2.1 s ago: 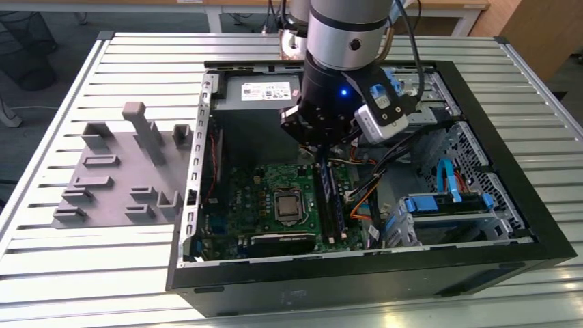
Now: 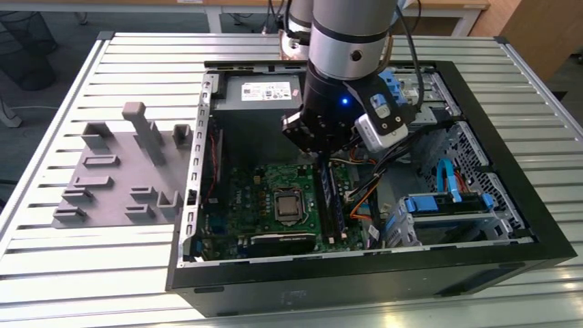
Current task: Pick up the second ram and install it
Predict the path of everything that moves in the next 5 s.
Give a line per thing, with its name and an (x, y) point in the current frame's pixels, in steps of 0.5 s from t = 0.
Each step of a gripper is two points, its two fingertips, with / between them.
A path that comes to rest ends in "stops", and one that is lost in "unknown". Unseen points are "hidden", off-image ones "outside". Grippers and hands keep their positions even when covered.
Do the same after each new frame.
RAM stick: (325, 176) (325, 177) (325, 179) (325, 181) (325, 183) (325, 184) (326, 185) (326, 187) stops
gripper: (322, 167)/(319, 167) (322, 169)/(319, 169) (321, 171)/(319, 171) (321, 173)/(319, 173) (321, 175)/(319, 175) (321, 177)/(319, 177) (321, 180)/(319, 180) (322, 181)/(319, 181) (323, 182)/(321, 182) (324, 185)/(322, 185) (324, 188)/(322, 188)

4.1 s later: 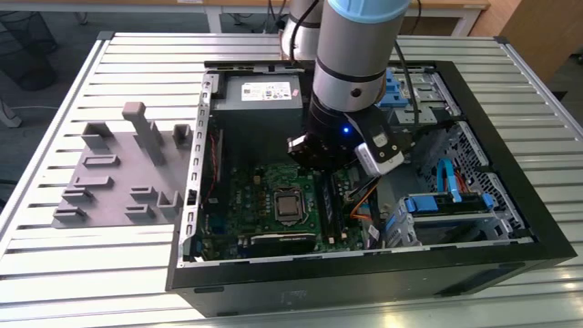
gripper: (324, 183)/(321, 183) (324, 186)/(322, 186) (324, 188)/(322, 188) (324, 189)/(322, 190) (324, 190)/(322, 190) (324, 191)/(322, 191) stops

